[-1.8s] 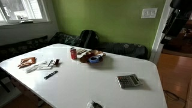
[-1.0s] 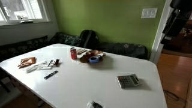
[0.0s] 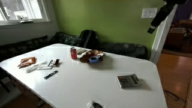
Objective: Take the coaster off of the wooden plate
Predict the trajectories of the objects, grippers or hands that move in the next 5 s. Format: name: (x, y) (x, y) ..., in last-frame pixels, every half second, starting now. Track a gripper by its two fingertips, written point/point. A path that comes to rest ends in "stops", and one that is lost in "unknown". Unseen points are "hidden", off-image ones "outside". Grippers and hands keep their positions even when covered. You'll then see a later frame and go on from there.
gripper: (156, 26)/(150, 34) (154, 13)/(144, 15) (154, 13)/(143, 15) (149, 26)/(136, 28) (143, 32)/(131, 34) (143, 32)/(131, 33) (133, 35)/(122, 36) (115, 46)/(108, 44) (113, 46)/(105, 44) (112, 53)/(105, 51) (107, 53)/(100, 51)

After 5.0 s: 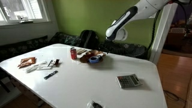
white round coaster: (99, 56) (99, 56) (98, 56) (98, 55) (98, 55) (98, 55) (97, 55) (95, 54) (94, 50) (93, 47) (91, 55)
gripper: (107, 53)/(100, 51) (106, 53)/(99, 51) (105, 55)/(98, 52) (103, 54)/(96, 51) (103, 54)/(96, 50) (103, 53)/(97, 50) (100, 54)/(97, 53) (97, 52)/(96, 52) (96, 47)/(96, 47) (96, 43)/(95, 43) (90, 49)/(90, 49)

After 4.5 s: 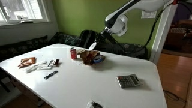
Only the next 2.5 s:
white round coaster: (93, 47) (91, 56) (90, 66) (89, 74) (90, 78) (90, 82)
gripper: (96, 43)/(95, 43) (90, 51)/(89, 50) (92, 63)/(91, 63) (88, 68)/(87, 68) (85, 69)/(84, 69) (88, 74)/(86, 72)

